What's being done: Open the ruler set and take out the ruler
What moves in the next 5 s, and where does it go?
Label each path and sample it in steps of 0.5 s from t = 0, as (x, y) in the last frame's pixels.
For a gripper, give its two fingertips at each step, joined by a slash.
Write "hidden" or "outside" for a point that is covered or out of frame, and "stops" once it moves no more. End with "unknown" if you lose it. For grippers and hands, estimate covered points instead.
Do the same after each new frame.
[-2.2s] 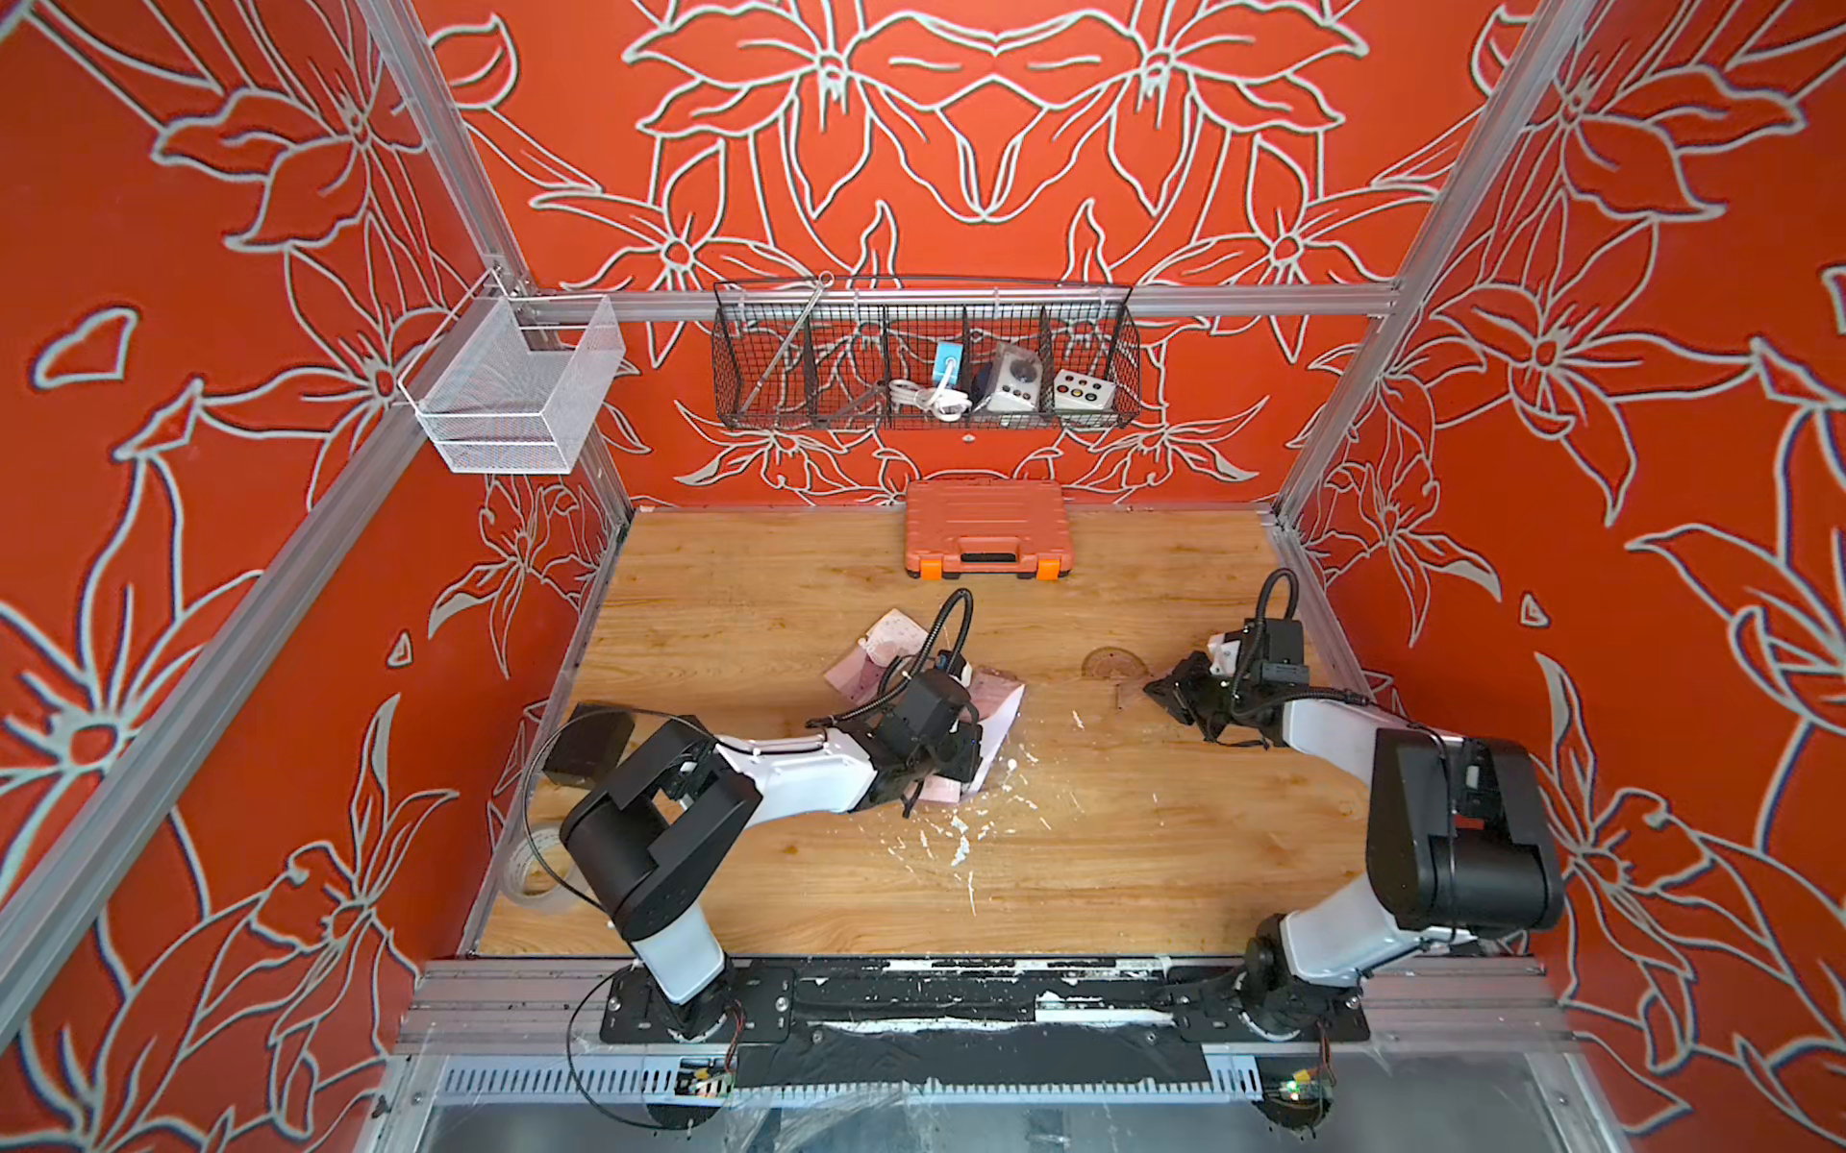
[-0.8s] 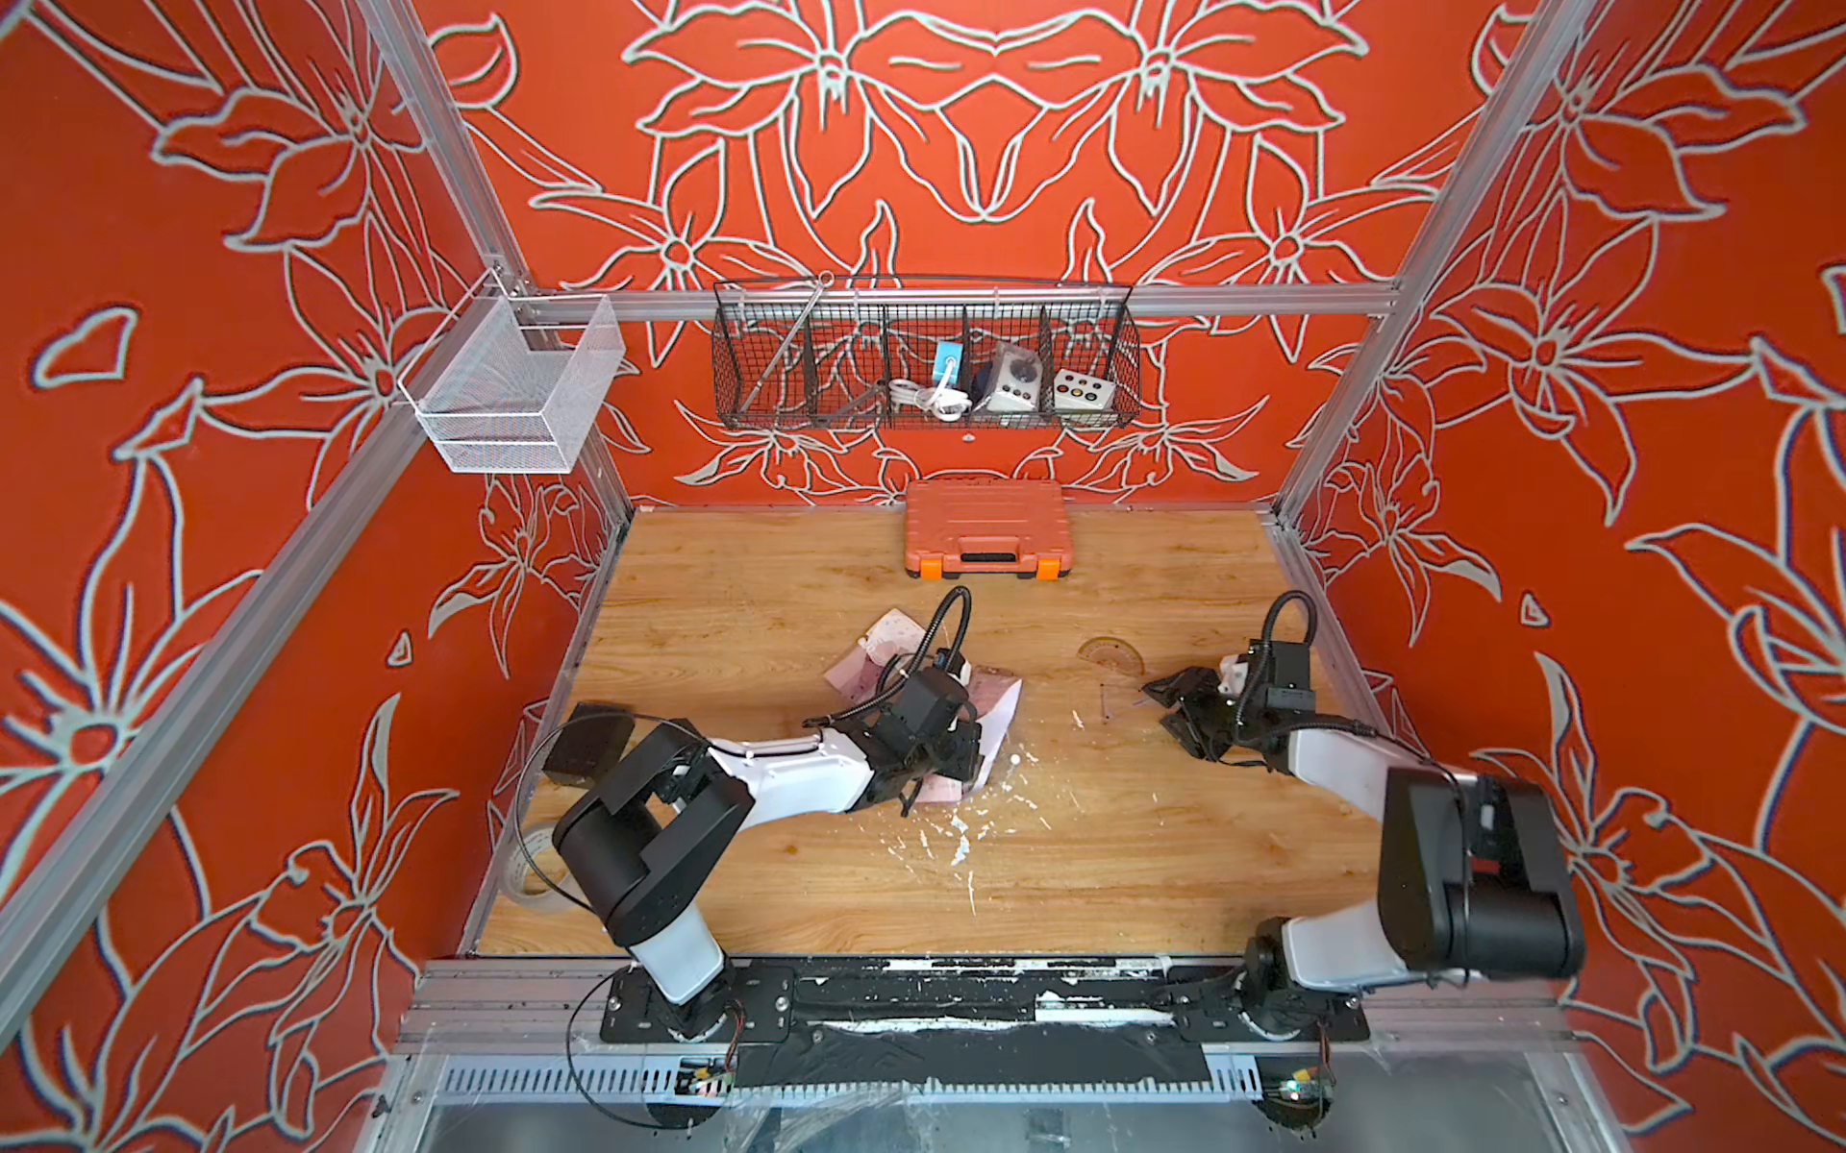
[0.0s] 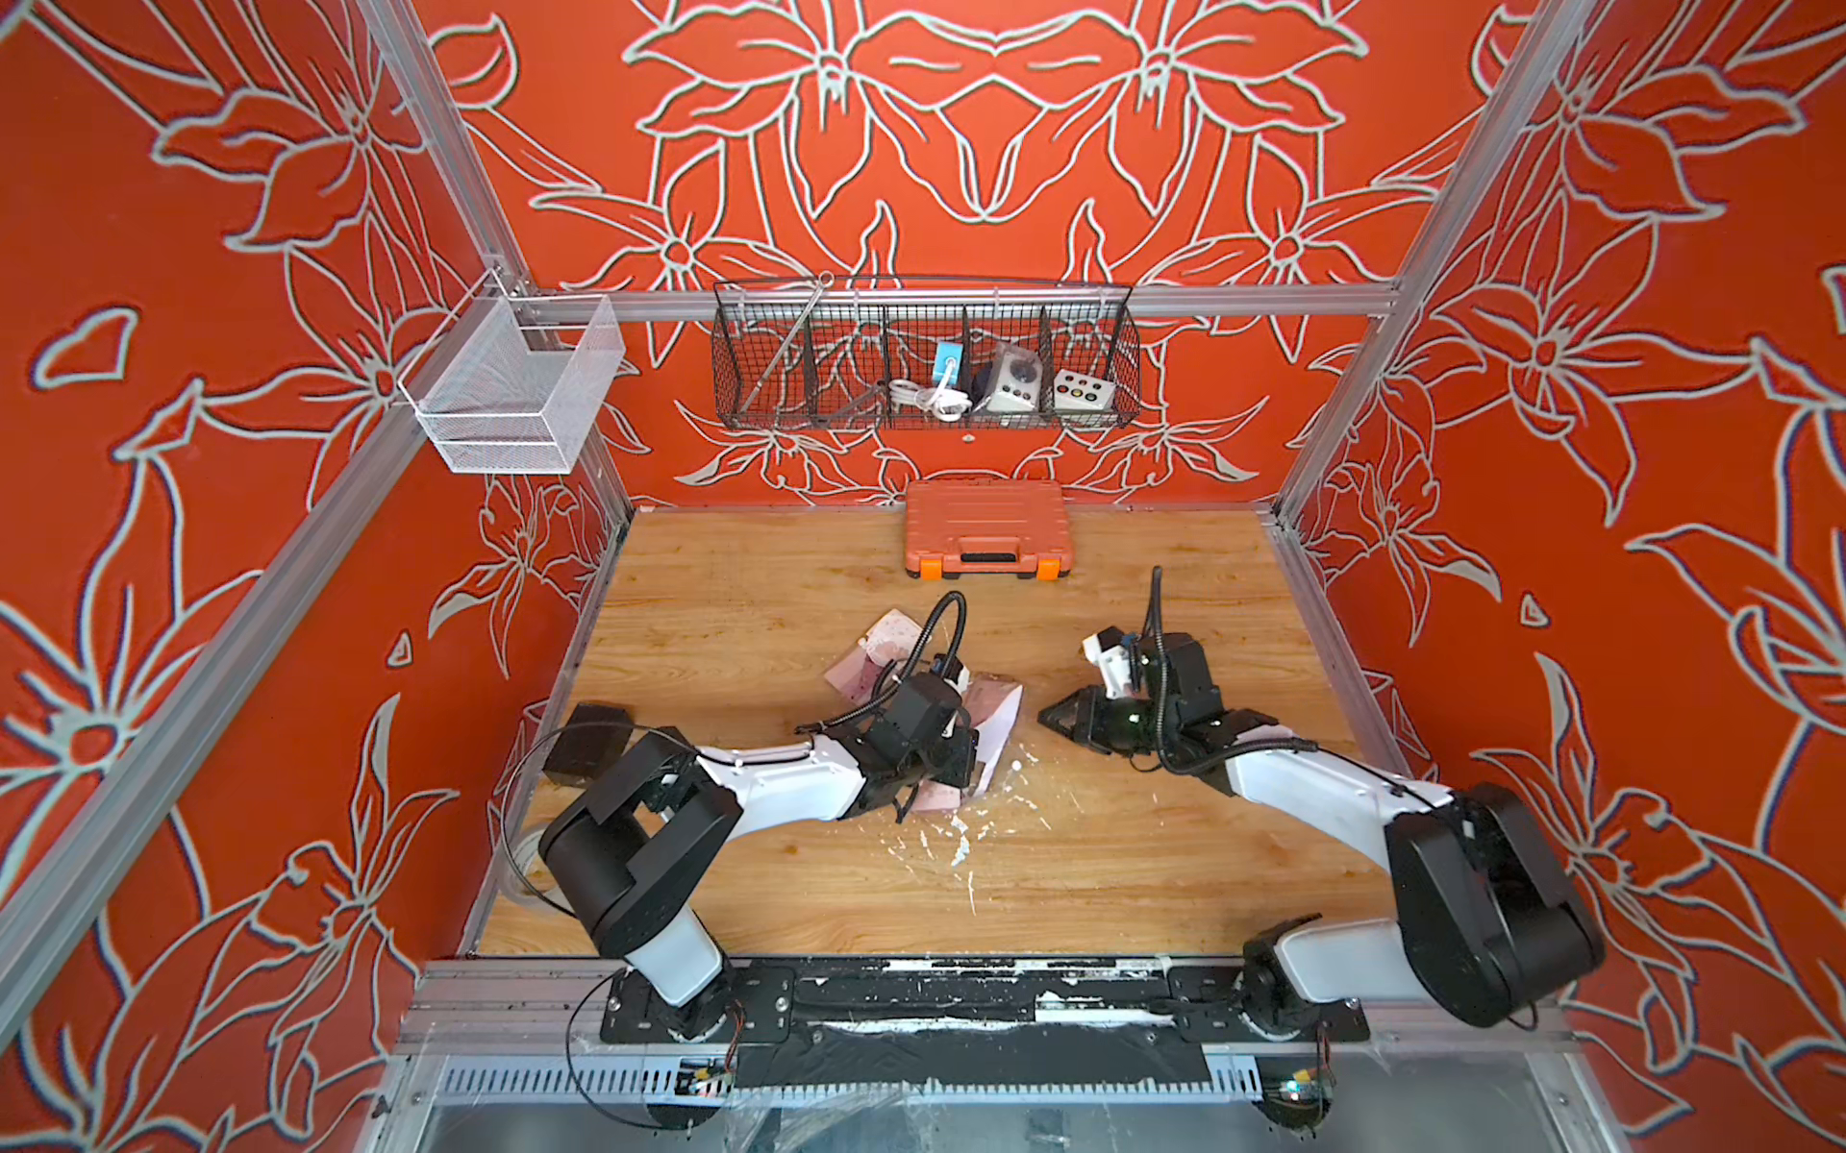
right gripper: (1038, 715)/(1044, 724) (984, 735)/(989, 744) (981, 743)/(987, 752) (987, 737)/(993, 748) (989, 728)/(994, 736) stops

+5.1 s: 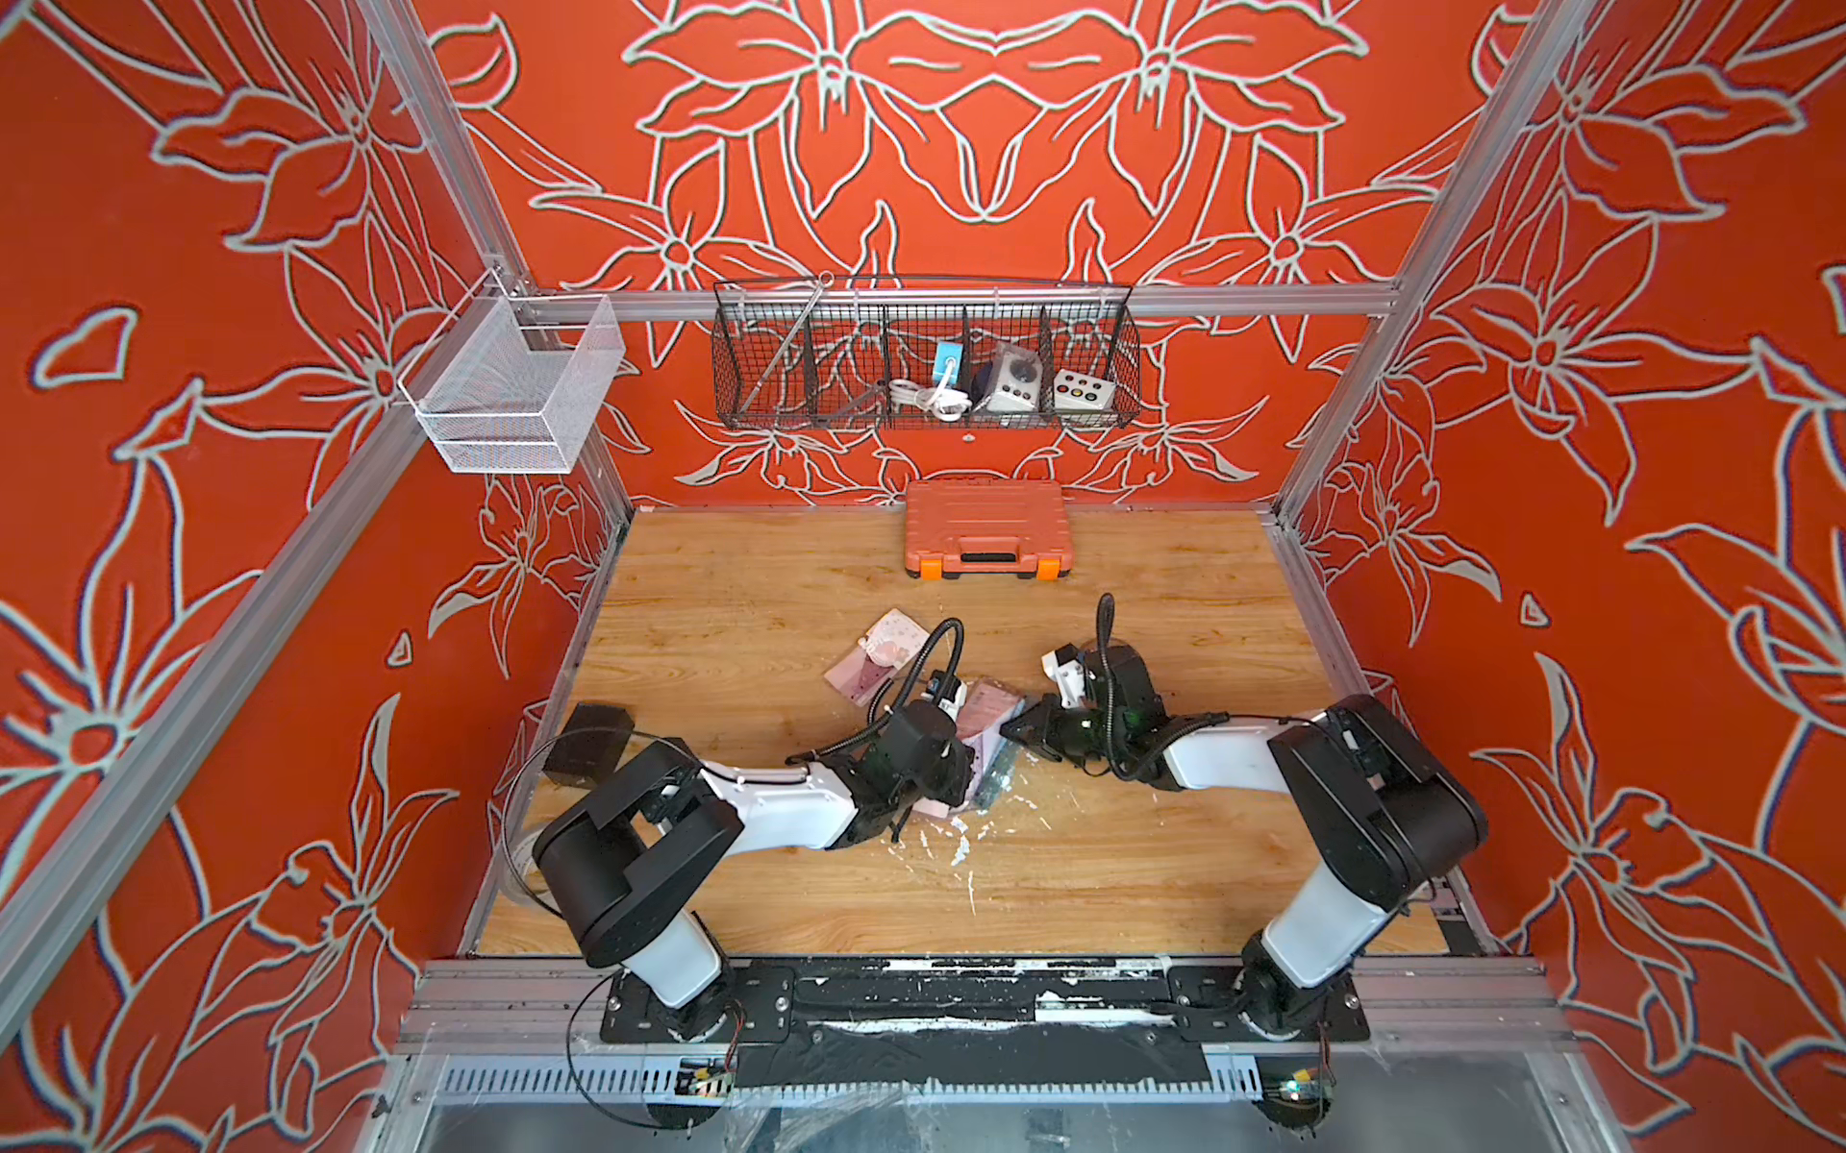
translucent blue-green straight ruler: (998, 770) (1082, 723) (1166, 676) (1196, 644) (1190, 646) hidden hidden hidden (1188, 646) stops
right gripper: (998, 726)/(1004, 732) (1093, 689)/(1099, 696) (1188, 652)/(1194, 660) (1218, 625)/(1224, 634) (1220, 621)/(1235, 644) (1120, 662)/(1132, 680) (1034, 704)/(1040, 713) (1007, 725)/(1013, 733) (980, 745)/(986, 754) (973, 749)/(979, 758) (967, 753)/(973, 762)

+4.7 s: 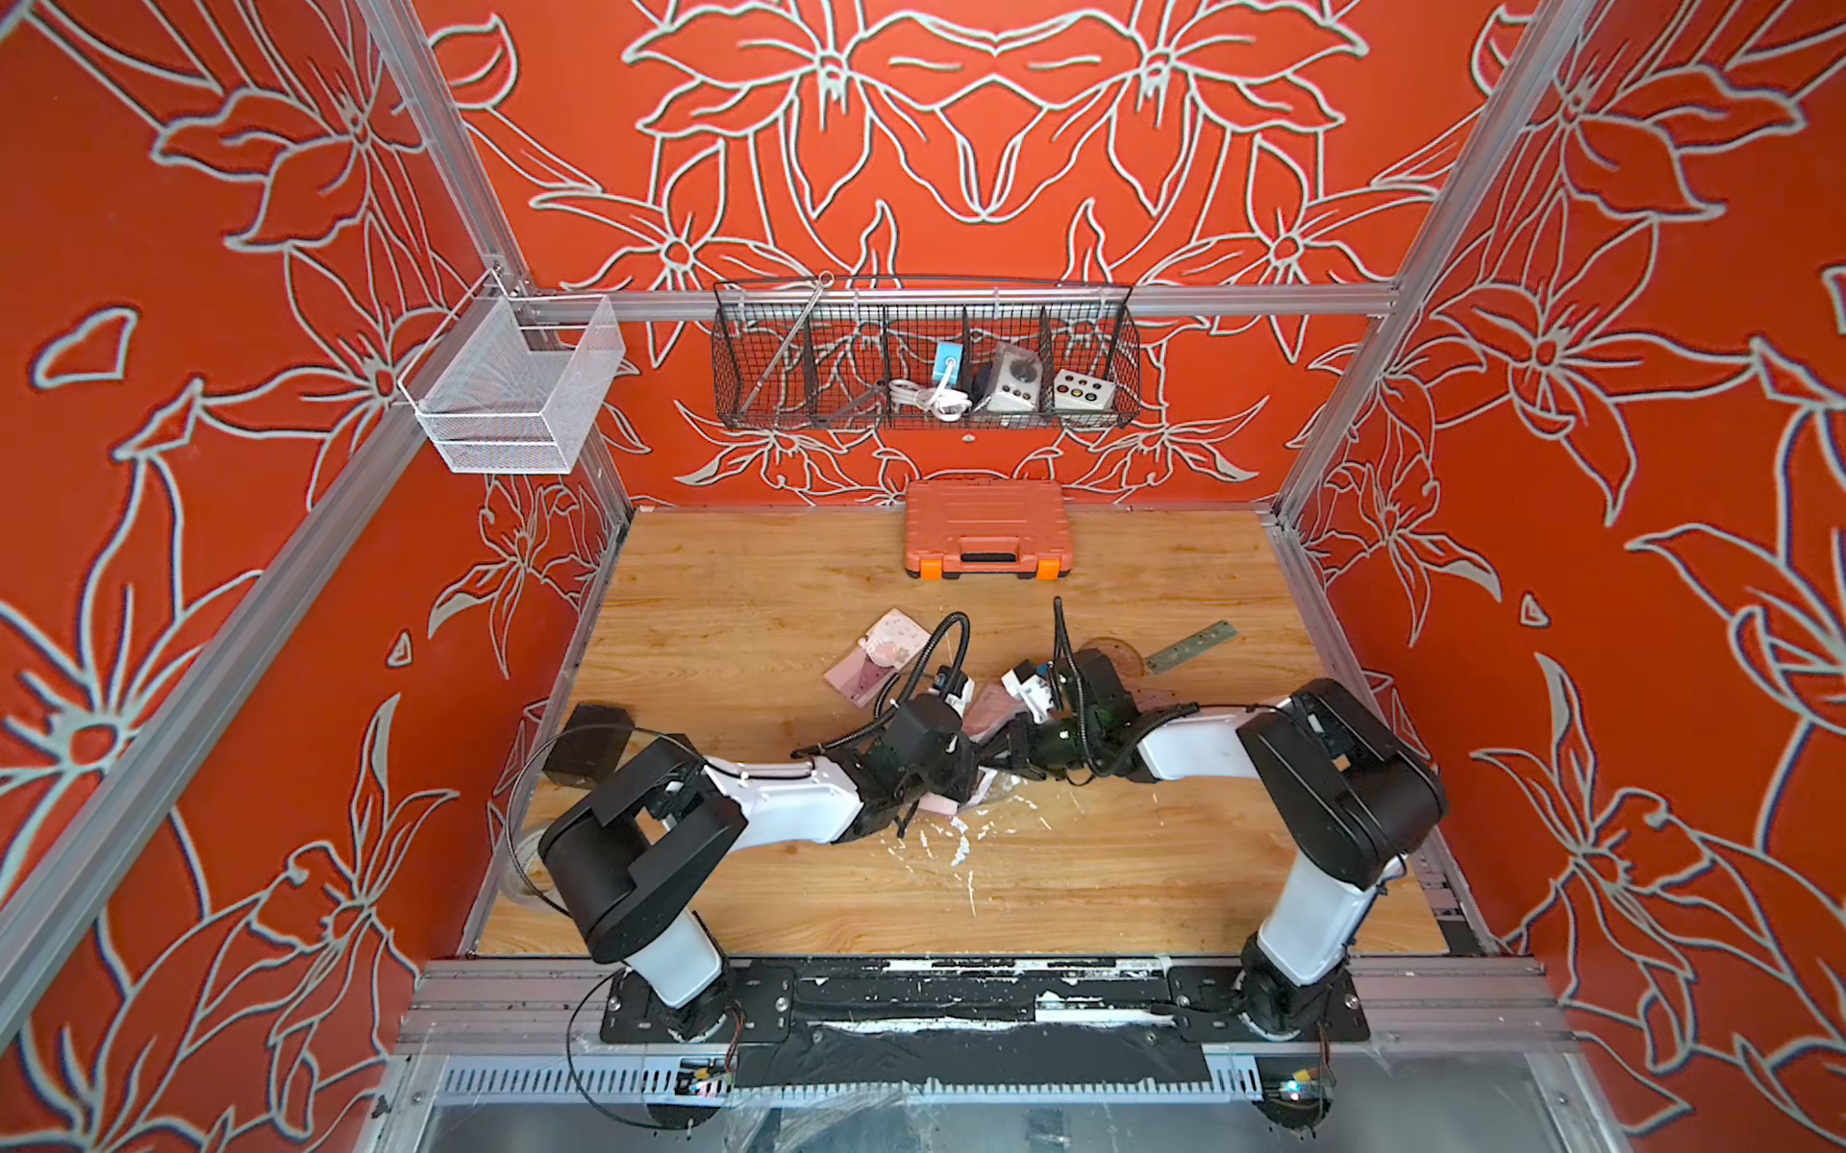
pink ruler set pouch: (975, 747) (975, 747) (969, 747) (965, 746) (963, 744) (963, 744) (963, 744) (963, 744) (981, 709) (1014, 684) (1025, 673)
reddish triangle ruler: hidden hidden hidden hidden hidden hidden hidden (981, 738) (1090, 660) (1162, 716) (1191, 741)
left gripper: (972, 793)/(963, 798) (972, 790)/(963, 796) (965, 793)/(956, 799) (959, 796)/(950, 801) (955, 796)/(946, 801) (957, 799)/(948, 805) (958, 801)/(949, 807) (955, 801)/(946, 807) (992, 749)/(984, 758) (1042, 712)/(1029, 721) (1067, 672)/(1057, 698)
right gripper: (972, 749)/(978, 758) (963, 755)/(969, 764) (965, 750)/(971, 758) (965, 747)/(971, 756) (963, 749)/(969, 758) (960, 751)/(965, 760) (960, 752)/(966, 761) (987, 712)/(992, 718) (1105, 637)/(1111, 646) (1181, 697)/(1187, 705) (1211, 715)/(1226, 738)

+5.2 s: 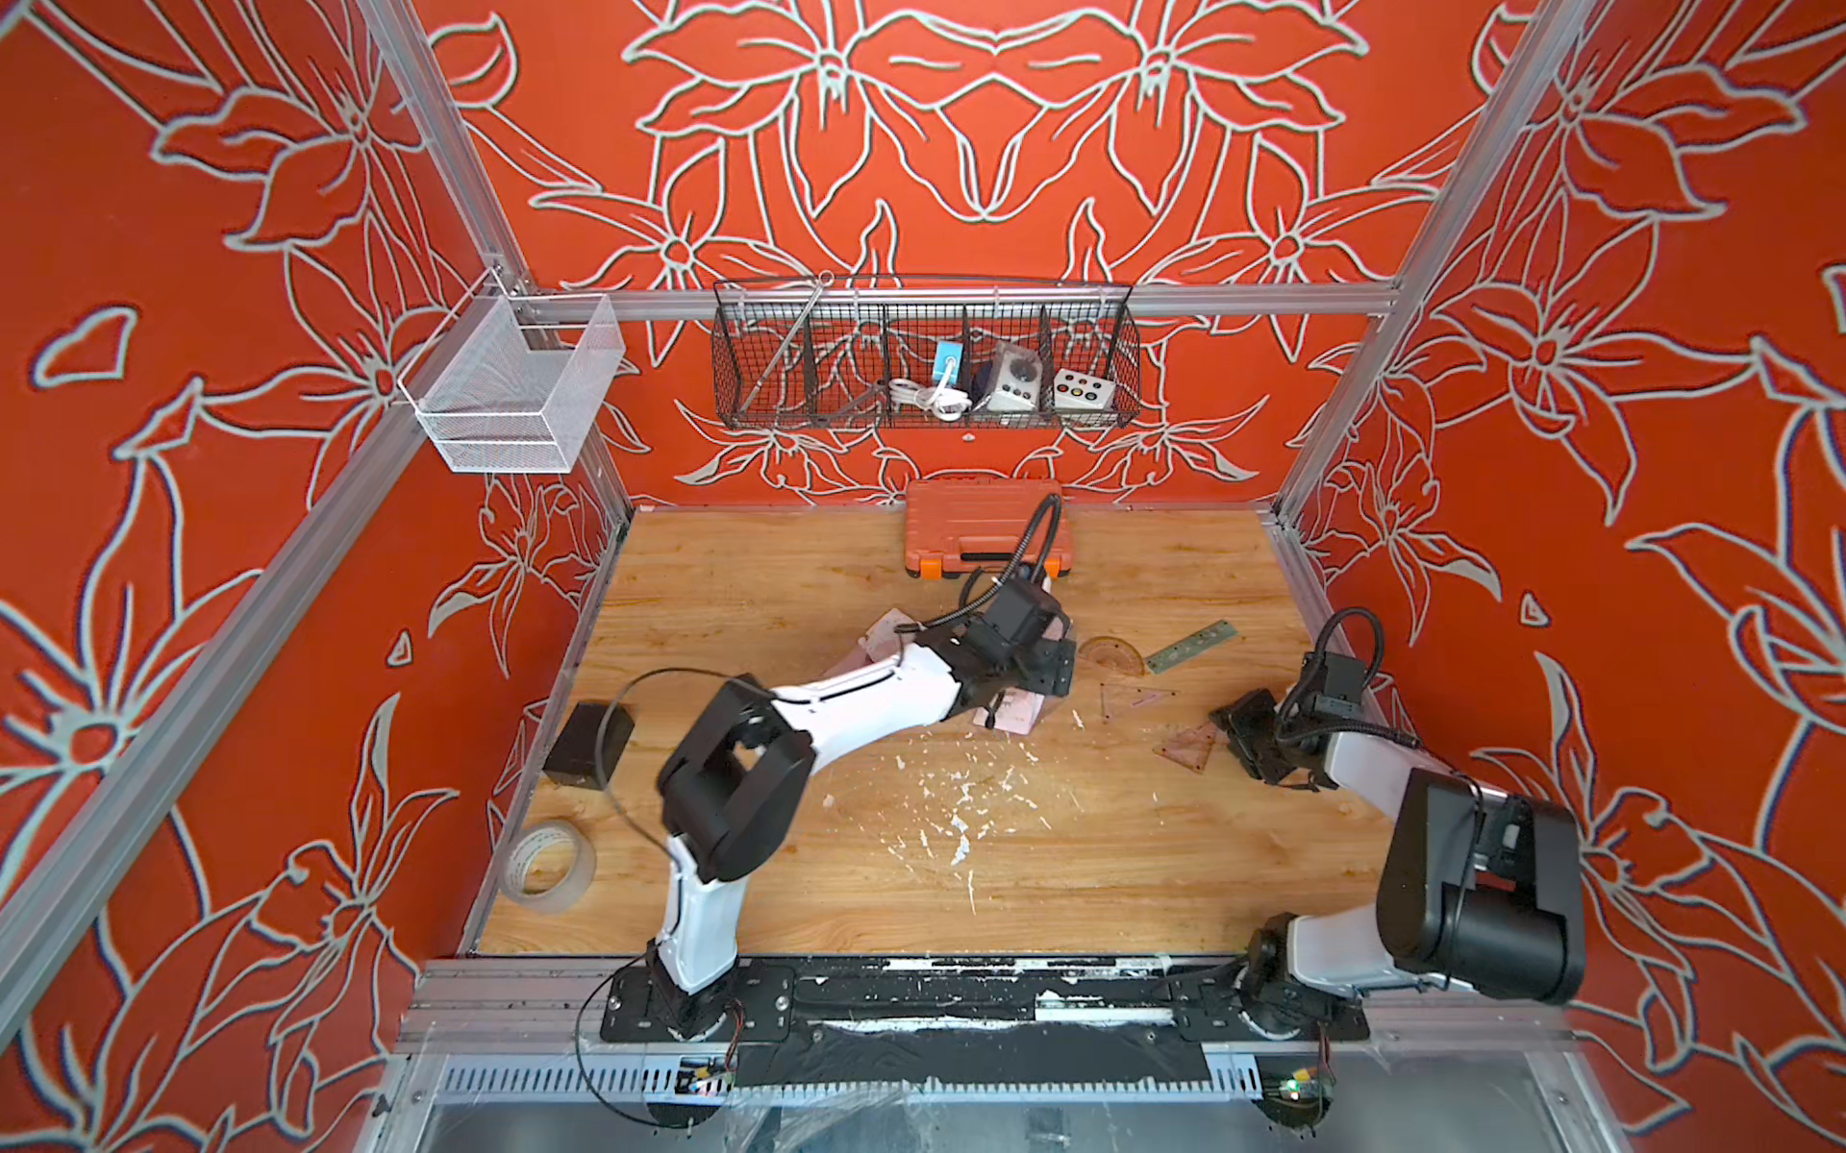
pink ruler set pouch: (877, 657) hidden (877, 657) (890, 685) (917, 743) (922, 755) (920, 750) (919, 736) (912, 716) (907, 716) (914, 698)
left gripper: (1070, 654)/(1064, 692) (930, 622)/(927, 661) (876, 613)/(877, 645) (913, 615)/(919, 644) (953, 679)/(966, 708) (904, 698)/(888, 737) (864, 745)/(855, 791) (875, 740)/(866, 782) (907, 733)/(893, 770) (918, 722)/(898, 757) (909, 706)/(888, 741)
right gripper: (1211, 712)/(1232, 744) (1087, 661)/(1103, 683) (942, 645)/(953, 659) (966, 650)/(979, 668) (1014, 673)/(1031, 697) (975, 717)/(1004, 745) (939, 734)/(970, 763) (934, 727)/(964, 756) (942, 709)/(965, 739) stops

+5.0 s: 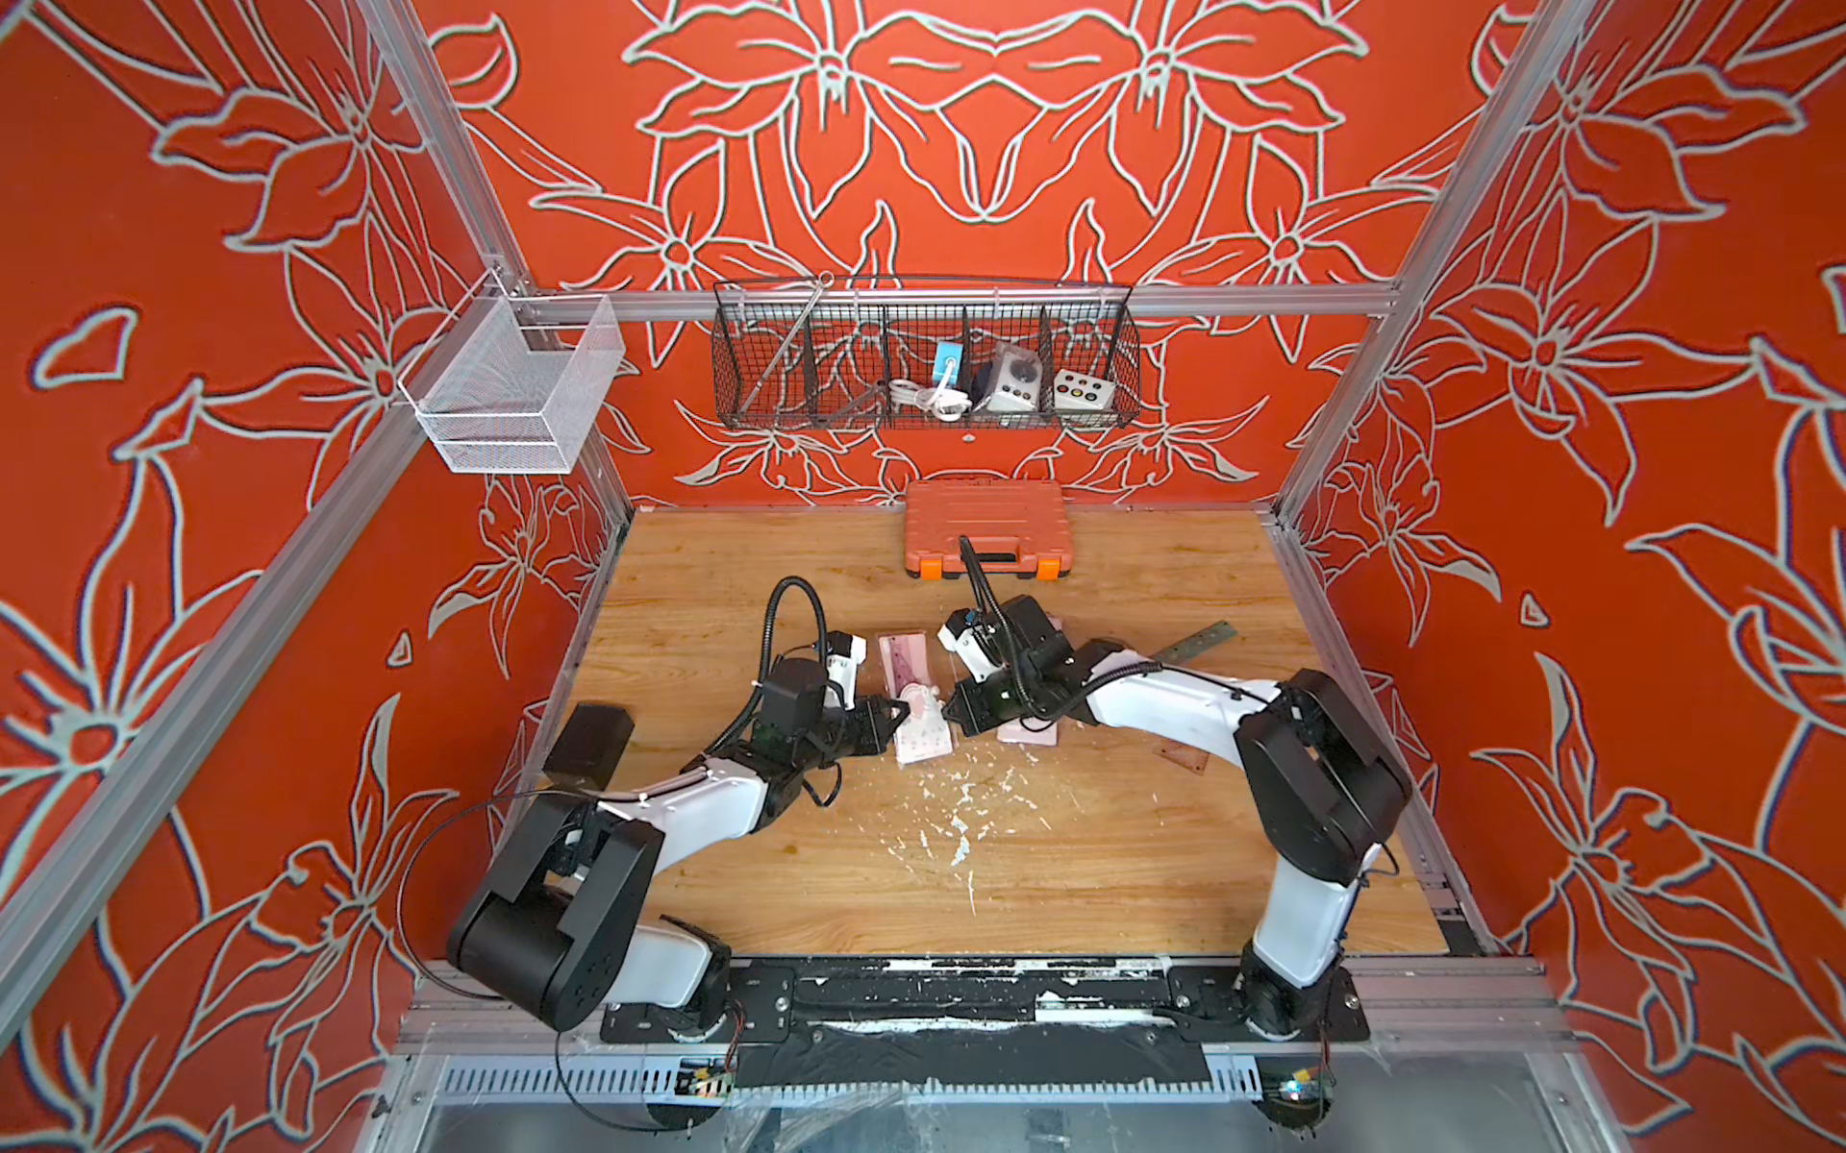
pink ruler set pouch: (914, 698) (915, 701) (910, 700) (911, 706) (917, 712) (923, 721) (917, 724) (906, 724) (912, 715) (923, 741) (923, 755)

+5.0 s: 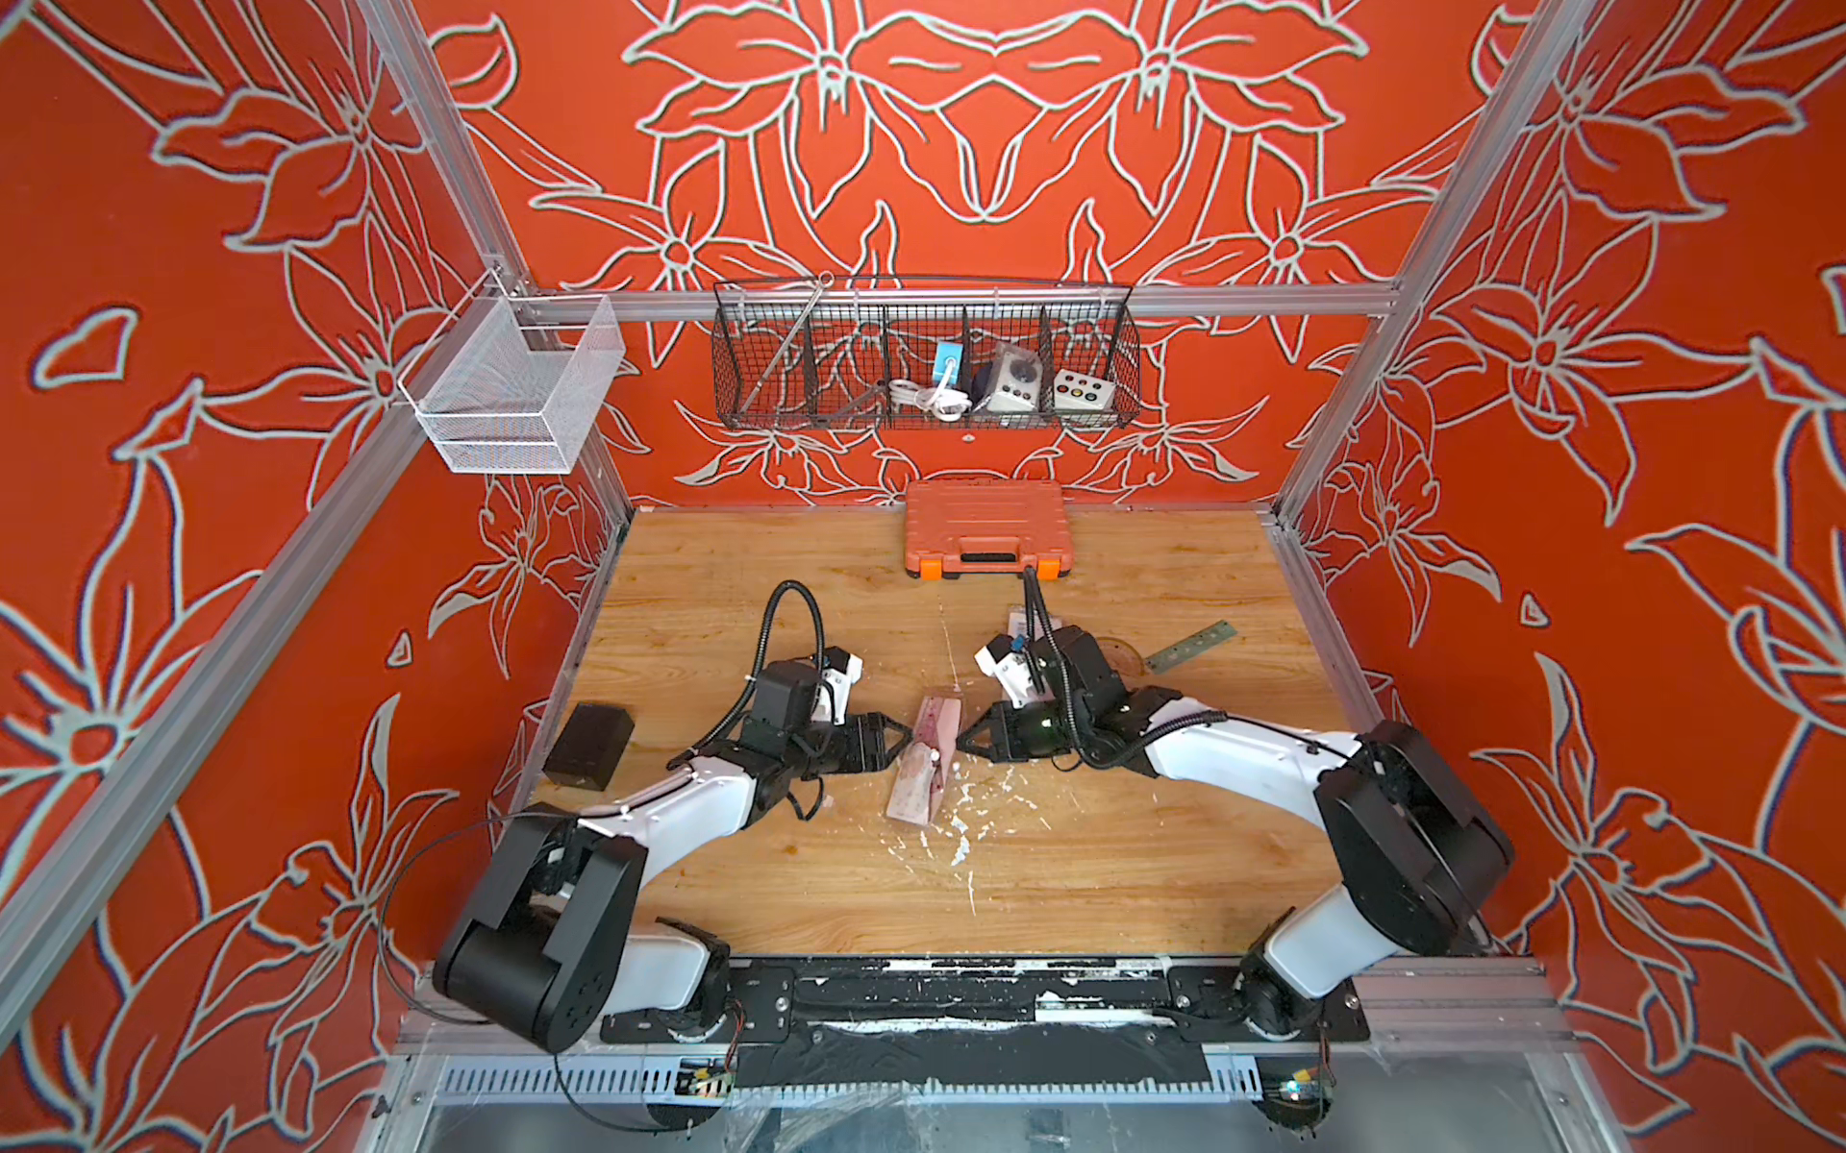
left gripper: (909, 729)/(891, 758) (932, 755)/(912, 796) (934, 761)/(914, 801) (926, 761)/(909, 801) (927, 759)/(909, 797) (920, 763)/(903, 798) stops
right gripper: (955, 741)/(966, 749) (949, 738)/(960, 747) (949, 738)/(960, 747) (952, 738)/(960, 747) (951, 738)/(959, 745) (949, 740)/(959, 747) (952, 749)/(966, 764) (940, 724)/(949, 732) (923, 743)/(932, 751) (912, 749)/(920, 758) (909, 747)/(920, 758)

